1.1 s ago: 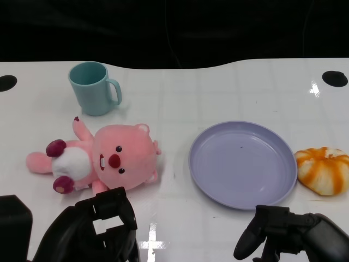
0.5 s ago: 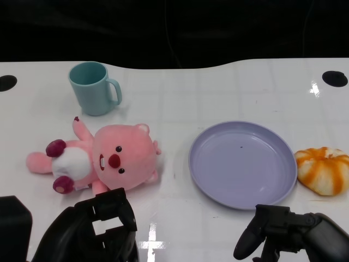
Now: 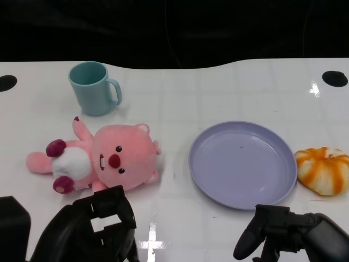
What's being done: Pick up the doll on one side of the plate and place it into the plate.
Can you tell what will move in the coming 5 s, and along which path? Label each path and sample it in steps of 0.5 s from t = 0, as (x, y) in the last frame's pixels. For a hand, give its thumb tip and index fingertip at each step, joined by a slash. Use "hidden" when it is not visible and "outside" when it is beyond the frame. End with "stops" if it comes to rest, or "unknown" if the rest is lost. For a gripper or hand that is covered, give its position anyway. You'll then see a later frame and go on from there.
pink plush doll: (99, 158) (99, 158) (99, 158) (99, 158) (99, 158) (99, 158) (100, 156) (101, 153) (102, 153) (105, 158) (143, 151)
left robot hand: (131, 233)/(130, 219) (136, 214)/(141, 186) (127, 201)/(129, 145) (107, 192)/(115, 132) (87, 184)/(101, 120) (76, 180)/(94, 125) (75, 177)/(93, 137) (80, 173)/(93, 140) (84, 172)/(94, 140) (88, 177)/(100, 136) (125, 172)/(137, 128)
right robot hand: (255, 260)/(236, 257) (250, 260)/(232, 258) (249, 261)/(230, 259) stops

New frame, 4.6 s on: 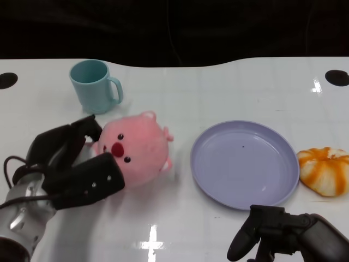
pink plush doll: (105, 159) (153, 149) (200, 140) (238, 136) (238, 151) (235, 158) stops
left robot hand: (89, 177)/(101, 135) (134, 171)/(146, 126) (178, 164)/(190, 117) (216, 161)/(227, 111) (218, 165)/(230, 113) (203, 163)/(228, 107) (184, 174)/(213, 120) (167, 189)/(192, 161) (150, 204)/(172, 202) (139, 229)/(154, 231) (136, 237)/(147, 237)

